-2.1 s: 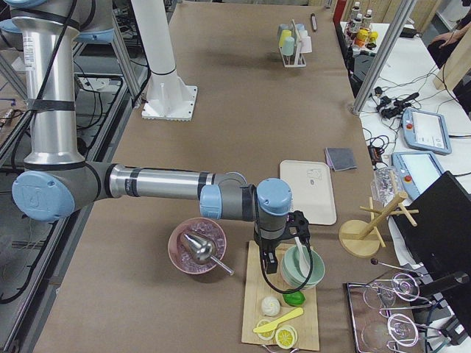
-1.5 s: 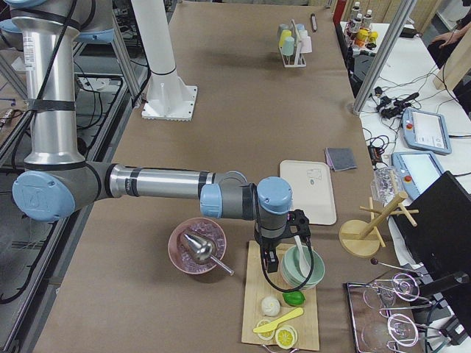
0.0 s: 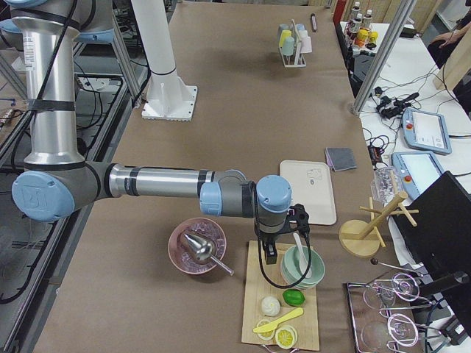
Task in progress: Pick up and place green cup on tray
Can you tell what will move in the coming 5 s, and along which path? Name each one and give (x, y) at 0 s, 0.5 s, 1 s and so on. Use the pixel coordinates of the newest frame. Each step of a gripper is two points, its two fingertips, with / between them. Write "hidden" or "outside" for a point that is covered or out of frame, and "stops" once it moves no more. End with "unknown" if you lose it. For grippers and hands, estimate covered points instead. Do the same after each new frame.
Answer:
robot's left gripper: outside outside (277, 5)/(274, 10) (275, 23)/(267, 31) (282, 18)/(268, 28) (279, 27)/(264, 33) (274, 40)/(263, 40) (272, 50)/(262, 46) (273, 52)/(265, 48) (278, 52)/(270, 47) (283, 58)/(276, 52)
robot's right gripper: (264, 232)/(269, 259) (271, 221)/(276, 246) (285, 210)/(290, 233) (293, 215)/(297, 237) (295, 205)/(299, 226) (293, 209)/(296, 228) (295, 212)/(299, 232) (295, 215)/(299, 234) (297, 217)/(300, 232) (296, 219)/(299, 232) (297, 221)/(298, 229)

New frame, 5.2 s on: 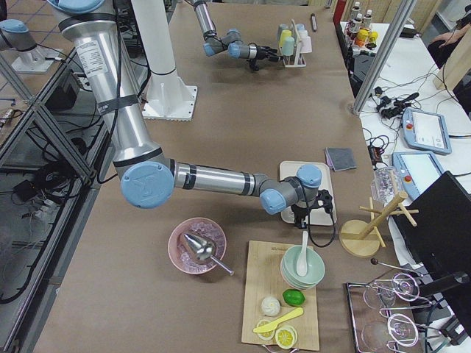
cream rectangular tray: (308, 193) (308, 186) (308, 180) (308, 173) (309, 145) (309, 118) (293, 109) (279, 101) (274, 103) (273, 104) (271, 105)
robot's left gripper: (283, 59)/(278, 53) (285, 58)/(279, 51) (284, 55)/(278, 48) (285, 56)/(280, 48) (288, 53)/(283, 46) (291, 52)/(285, 46) (292, 52)/(286, 45) (293, 54)/(287, 47) stops
robot's right gripper: (297, 223)/(298, 227) (297, 222)/(298, 224) (298, 213)/(298, 215) (306, 202)/(306, 203) (309, 180)/(310, 181) (300, 143)/(300, 145) (280, 125)/(280, 126) (269, 121)/(269, 122) (265, 124)/(265, 125) (262, 125)/(262, 126) (261, 125)/(261, 126)

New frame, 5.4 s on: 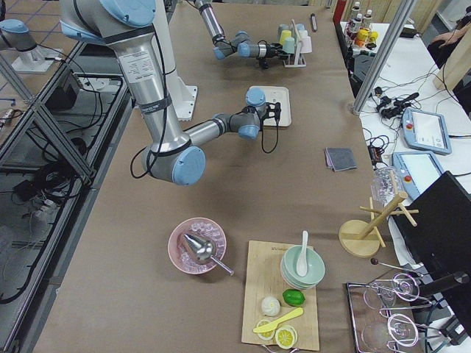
green cup: (288, 45) (289, 44) (290, 42) (290, 40) (290, 38) (289, 34) (288, 29) (287, 28) (287, 27) (285, 29) (281, 37)
robot's left gripper: (293, 56)/(288, 50) (294, 55)/(289, 49) (294, 54)/(290, 47) (294, 52)/(289, 45) (293, 50)/(290, 43) (293, 46)/(290, 39) (293, 41)/(289, 34) (293, 37)/(290, 31) (292, 35)/(289, 34) (290, 34)/(287, 39) (288, 36)/(284, 45)
robot's right gripper: (262, 122)/(262, 129) (271, 112)/(270, 129) (287, 127)/(287, 145) (288, 145)/(292, 162) (275, 159)/(283, 176) (252, 201)/(260, 223) (249, 221)/(253, 246) (257, 223)/(259, 249) (254, 229)/(255, 256) stops

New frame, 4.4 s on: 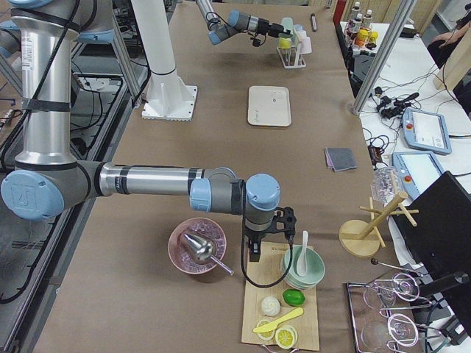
green cup: (286, 27) (282, 36) (278, 44) (273, 55) (267, 69) (265, 78) (266, 85) (267, 89) (268, 93) (271, 94) (275, 93)
robot's left gripper: (291, 35)/(288, 38) (289, 35)/(285, 43) (286, 41)/(280, 52) (280, 55)/(272, 67) (274, 69)/(266, 81) (274, 79)/(266, 90) (275, 83)/(267, 93) (276, 89)/(269, 99) (276, 93)/(269, 102) (279, 92)/(272, 102) (284, 89)/(278, 100)
robot's right gripper: (253, 230)/(253, 257) (253, 230)/(254, 257) (251, 231)/(251, 258) (249, 233)/(248, 260) stops

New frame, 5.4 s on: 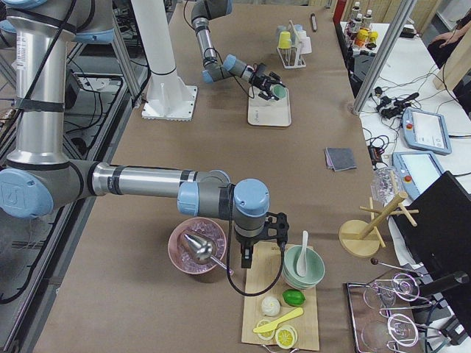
robot's left gripper: (285, 89)/(280, 100) (285, 90)/(279, 101) (284, 90)/(278, 101) (283, 90)/(277, 101) (281, 90)/(275, 101) (280, 89)/(274, 100) (281, 84)/(275, 95) (287, 75)/(280, 86) (291, 54)/(286, 63) (298, 17)/(296, 25) outside
robot's right gripper: (248, 235)/(247, 262) (248, 235)/(247, 262) (248, 235)/(247, 263) (248, 235)/(247, 263) (248, 236)/(246, 264) (248, 236)/(246, 264) (248, 236)/(246, 264) (249, 236)/(247, 264) (257, 231)/(257, 259) stops

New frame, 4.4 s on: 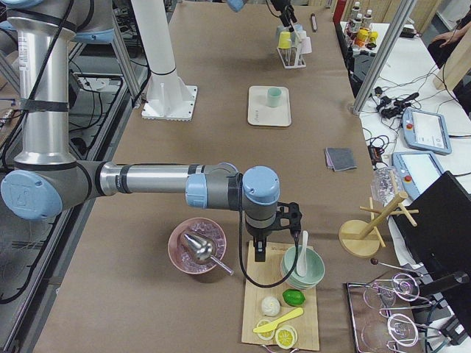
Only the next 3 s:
robot's left gripper: (296, 24)/(293, 32) outside/(297, 2) outside outside outside outside outside

